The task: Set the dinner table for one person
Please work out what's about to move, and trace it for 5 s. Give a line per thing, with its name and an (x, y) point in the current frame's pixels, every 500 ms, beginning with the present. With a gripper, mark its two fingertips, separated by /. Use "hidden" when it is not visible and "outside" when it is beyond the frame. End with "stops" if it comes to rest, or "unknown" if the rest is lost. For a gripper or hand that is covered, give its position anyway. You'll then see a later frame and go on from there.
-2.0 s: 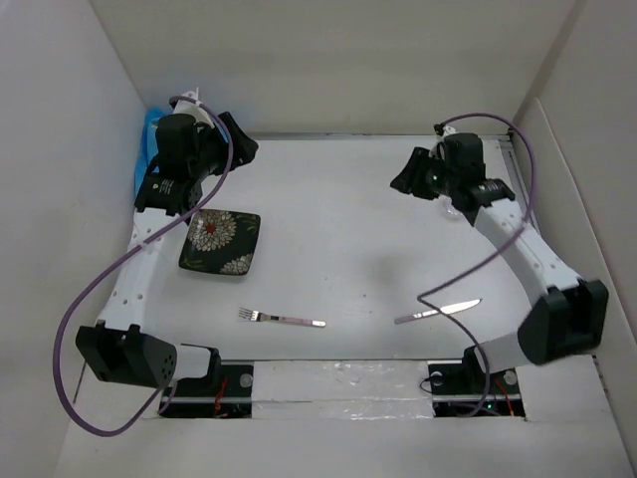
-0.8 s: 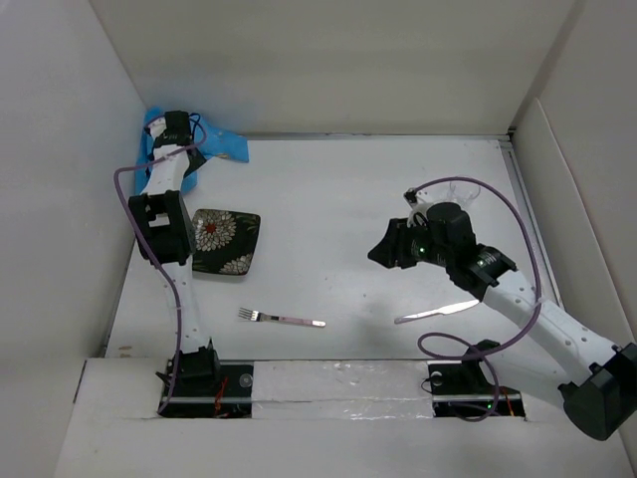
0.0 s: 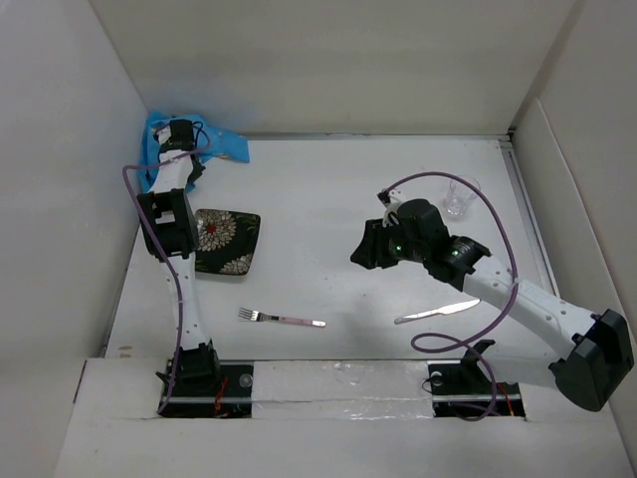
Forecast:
blue patterned placemat: (185, 149) (236, 149) (341, 173) (328, 240) (320, 219) (315, 217) (314, 218) (314, 218) (318, 217) (332, 214) (349, 244)
robot's left gripper: (191, 182)/(193, 180) (250, 107)/(252, 106) (294, 136)/(296, 136) (303, 177)/(304, 177) (303, 166)/(307, 166) (252, 161)/(262, 159) (279, 276)/(302, 272) (296, 272)/(313, 269) (305, 269)/(307, 268) (276, 234)/(278, 233) (259, 215)/(262, 214)
robot's right gripper: (350, 257)/(360, 255) (354, 217)/(365, 215) (407, 182)/(433, 186) (394, 229)/(410, 231) (372, 249)/(391, 253) (357, 250)/(375, 251) (352, 244)/(369, 244) (354, 243)/(370, 242) (361, 239)/(362, 239) (367, 217)/(367, 217) (398, 190)/(398, 190)

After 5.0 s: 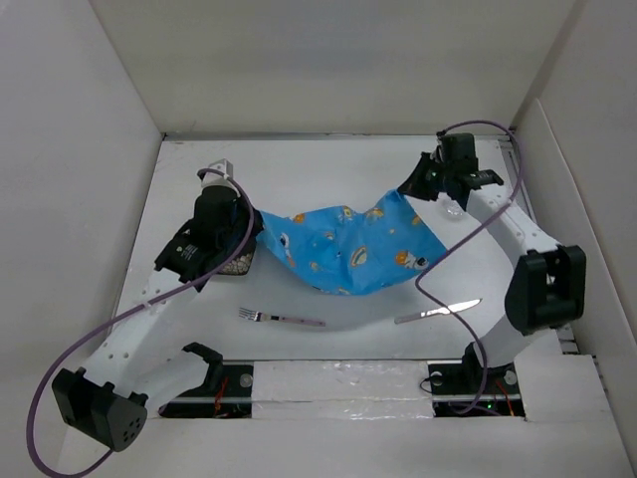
blue patterned placemat: (350, 246) (349, 251) (349, 251) (349, 252) (345, 241) (346, 192) (350, 161) (352, 140) (350, 200) (351, 223) (352, 231)
robot's left gripper: (259, 215)/(262, 214) (262, 232)/(264, 231) (267, 232)/(269, 232) (271, 238)/(273, 238) (265, 233)/(267, 232) (232, 119)/(235, 119) (237, 107)/(240, 106) (240, 105)/(242, 104) (261, 221)/(263, 220) (258, 248)/(260, 248) (252, 261)/(254, 260)
robot's right gripper: (398, 190)/(398, 190) (433, 239)/(433, 239) (432, 275)/(441, 281) (426, 279)/(434, 283) (430, 282)/(430, 282) (496, 154)/(496, 154) (463, 114)/(463, 114) (463, 103)/(463, 103) (437, 229)/(437, 229) (449, 254)/(449, 254) (452, 263)/(452, 263)

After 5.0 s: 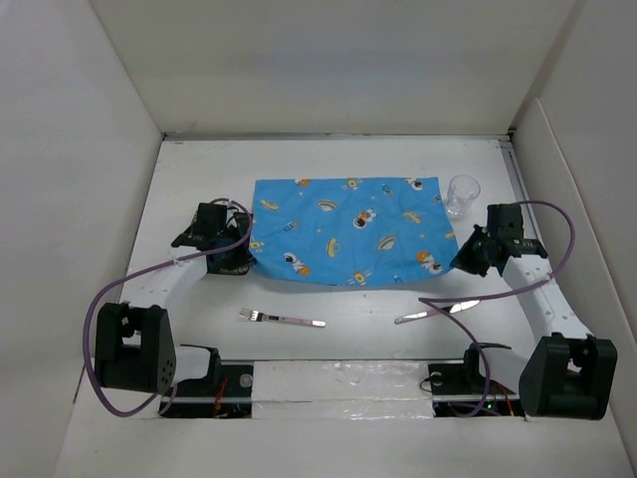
dark floral square plate: (220, 242) (220, 242) (220, 242) (220, 242) (219, 241) (213, 241) (209, 245) (210, 249) (207, 250) (203, 250) (231, 225)
robot's left gripper: (252, 261)/(254, 260) (242, 239)/(253, 234) (203, 243)/(214, 234) (183, 280)/(191, 263) (188, 262)/(189, 259) (171, 262)/(173, 258) (167, 272)/(172, 259) (197, 239)/(205, 229) (227, 239)/(237, 233) (225, 206)/(237, 202) (231, 180)/(245, 176)
robot's right gripper: (452, 263)/(452, 263) (450, 254)/(459, 261) (411, 249)/(411, 249) (383, 263)/(388, 264) (368, 273)/(373, 273) (323, 264)/(329, 264) (257, 276)/(266, 276) (239, 261)/(252, 263) (227, 259)/(238, 262) (227, 261)/(227, 261) (254, 236)/(254, 236)

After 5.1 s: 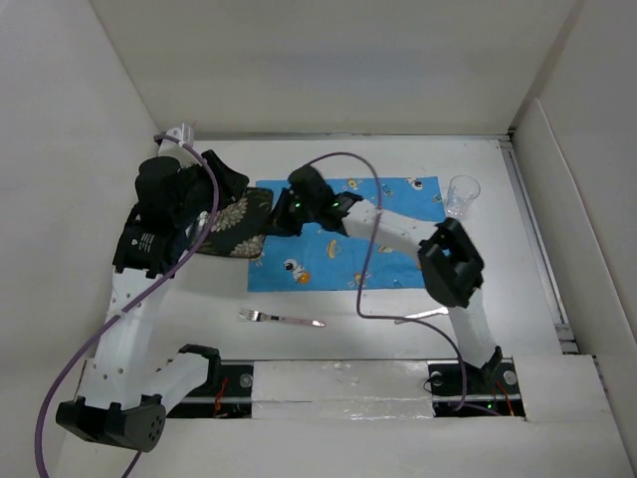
dark floral square plate: (235, 222) (349, 188) (350, 225) stops
clear drinking glass: (461, 196) (461, 196) (461, 196) (461, 196) (461, 196) (461, 196) (461, 196) (457, 186) (429, 169) (429, 180) hidden
robot's left gripper: (233, 181)/(246, 177) (233, 195)/(249, 189) (236, 196)/(251, 190) (239, 198)/(254, 192) (245, 200)/(254, 197) (250, 202)/(257, 200) (252, 205)/(261, 203) (251, 206)/(260, 204) (251, 206)/(260, 204) (251, 206)/(260, 204) (257, 187)/(259, 187)
robot's right gripper: (261, 229)/(261, 229) (379, 198)/(379, 198) (378, 230)/(378, 230) (376, 235)/(376, 235) (390, 213)/(393, 214) (475, 176)/(486, 185) (482, 196)/(482, 196) (478, 184)/(478, 184) (448, 172)/(448, 172) (440, 176)/(453, 183) (358, 217)/(358, 217)

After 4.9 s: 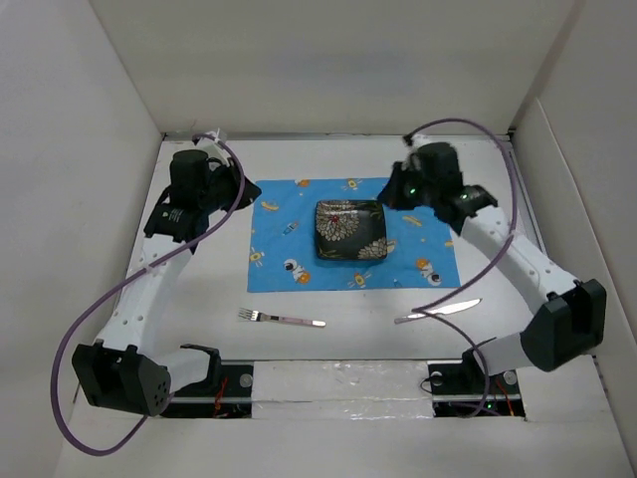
pink-handled fork: (282, 319) (282, 319) (283, 318) (280, 299) (268, 216) (284, 231) (290, 232) stops
robot's left gripper: (258, 189)/(260, 189) (226, 190)/(232, 188) (218, 190)/(225, 187) (218, 191)/(225, 188) (219, 207)/(227, 203) (230, 218)/(237, 215) (233, 220)/(240, 217) (235, 218)/(241, 215) (264, 242)/(267, 242) (262, 251)/(276, 250) (261, 252)/(275, 251)
robot's right gripper: (379, 198)/(379, 198) (303, 313)/(315, 300) (292, 325)/(302, 310) (296, 319)/(296, 319) (275, 224)/(275, 224) (288, 242)/(289, 242) (292, 238)/(293, 238) (289, 230)/(294, 230) (399, 282)/(400, 283) (423, 297)/(431, 308) (413, 308)/(421, 317)

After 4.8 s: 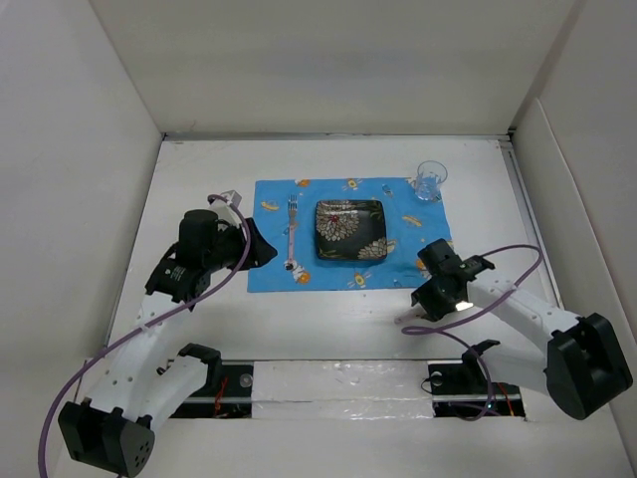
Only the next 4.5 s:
pink-handled knife: (438, 312) (438, 312) (439, 303) (419, 238) (403, 221) (399, 228) (406, 229) stops
robot's left gripper: (261, 252)/(275, 251) (261, 249)/(275, 248) (260, 247)/(274, 246) (258, 246)/(273, 245) (254, 236)/(267, 234) (254, 233)/(266, 229) (253, 233)/(265, 229) (252, 233)/(266, 229) (246, 217)/(266, 211) (182, 140)/(211, 128)
robot's right gripper: (416, 306)/(423, 315) (409, 315)/(414, 323) (408, 310)/(408, 311) (429, 239)/(430, 240) (398, 260)/(399, 260) (405, 254)/(406, 254) (409, 254)/(410, 254) (408, 253)/(415, 254) (410, 222)/(417, 222) (579, 139)/(600, 149)

